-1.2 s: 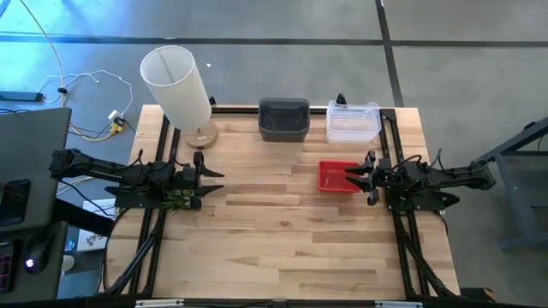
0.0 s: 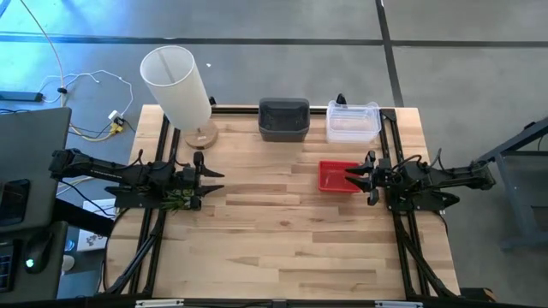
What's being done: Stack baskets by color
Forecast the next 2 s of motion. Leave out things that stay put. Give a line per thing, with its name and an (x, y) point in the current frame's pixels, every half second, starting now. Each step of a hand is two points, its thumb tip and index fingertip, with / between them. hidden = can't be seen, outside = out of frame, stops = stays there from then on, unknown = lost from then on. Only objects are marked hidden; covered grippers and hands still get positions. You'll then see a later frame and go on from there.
human hand: outside outside (2, 275)/(15, 258) (8, 270)/(21, 253) (19, 261)/(31, 246)

